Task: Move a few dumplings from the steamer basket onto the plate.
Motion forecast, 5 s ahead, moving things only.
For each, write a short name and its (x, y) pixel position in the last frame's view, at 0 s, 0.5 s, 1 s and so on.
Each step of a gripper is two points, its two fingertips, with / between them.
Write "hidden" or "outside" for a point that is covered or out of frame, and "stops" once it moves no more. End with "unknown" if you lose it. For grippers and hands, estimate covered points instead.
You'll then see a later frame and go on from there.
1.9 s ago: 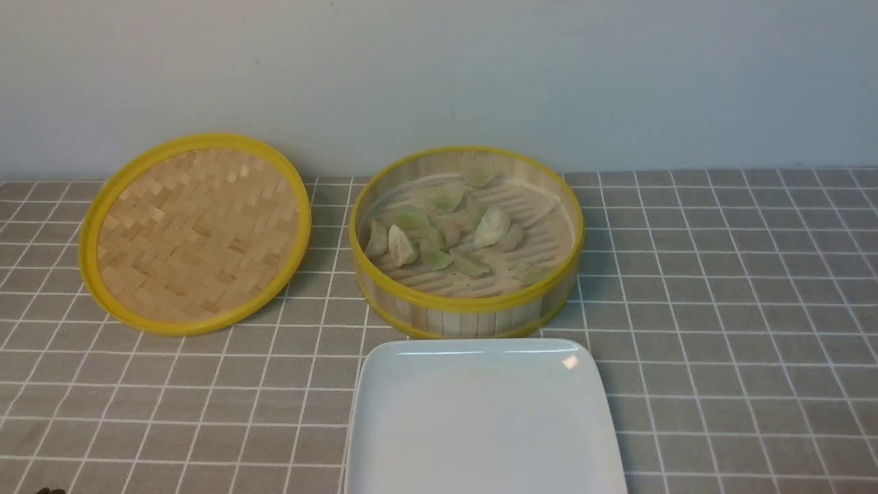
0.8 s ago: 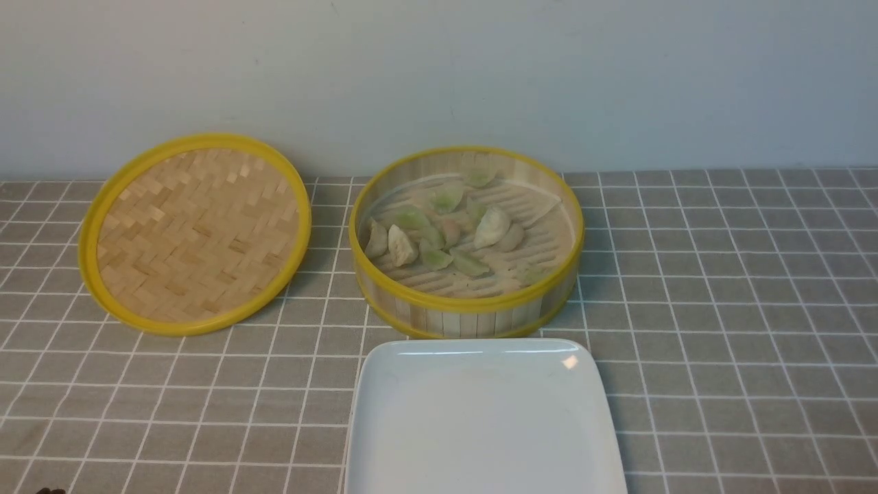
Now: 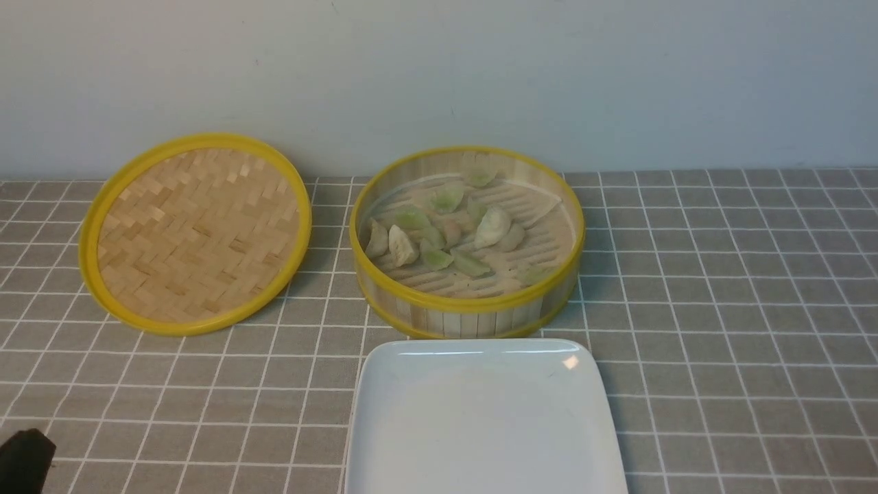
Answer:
robot's left gripper: (49, 451)/(49, 451) outside (91, 203)/(91, 203) (334, 205)/(334, 205) (372, 212)/(372, 212) (369, 215)/(398, 232) (383, 226)/(409, 241) (378, 206)/(396, 219) (367, 226)/(395, 242) (380, 244)/(394, 251) (411, 115)/(428, 121)

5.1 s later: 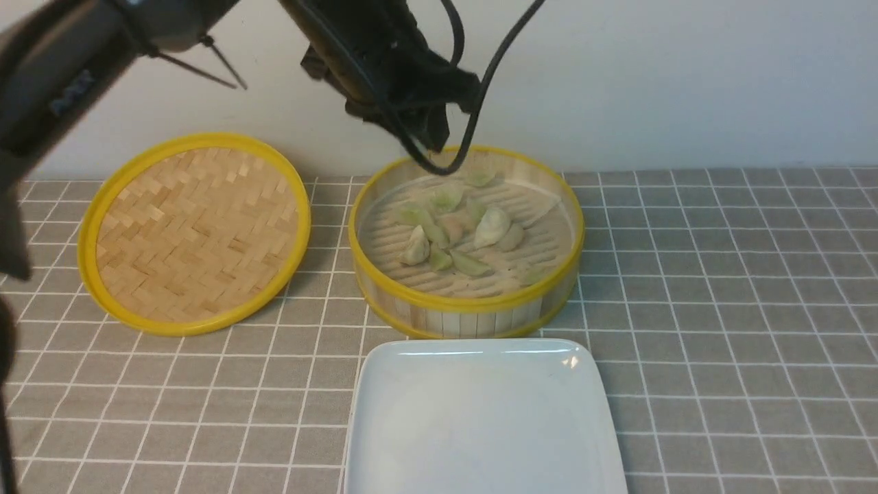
pale crescent dumpling: hidden (428, 445) (430, 453) (434, 467) stops
pinkish white dumpling: (491, 226) (491, 226) (491, 226) (491, 226) hidden hidden (522, 223) (531, 380) (519, 439) (525, 461) (528, 469)
robot's left gripper: (419, 145)/(438, 149) (434, 411)/(451, 422) (405, 379)/(426, 394) (227, 310)/(227, 310) (148, 325)/(148, 325) (136, 322)/(136, 322) (136, 322)/(136, 322) (147, 326)/(147, 326) (150, 327)/(150, 327) (178, 300)/(178, 300) (222, 258)/(222, 258)
robot's right gripper: outside outside (720, 146)/(721, 146) (537, 179)/(549, 176) (494, 247)/(531, 228) (512, 242)/(536, 229) (506, 134)/(538, 125) (495, 403)/(527, 389) (487, 366)/(531, 343) outside outside

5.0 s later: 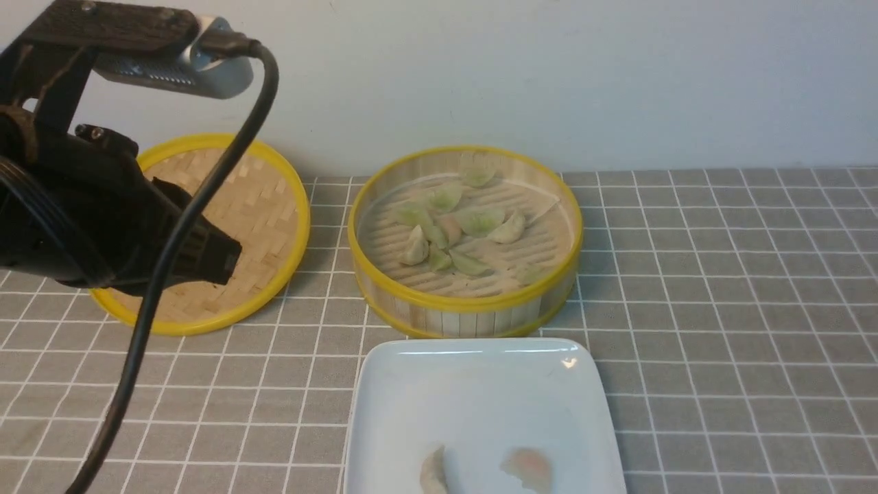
robot's left gripper: (222, 258)/(222, 258) (53, 226)/(53, 226) outside outside (26, 464)/(26, 464) outside stops

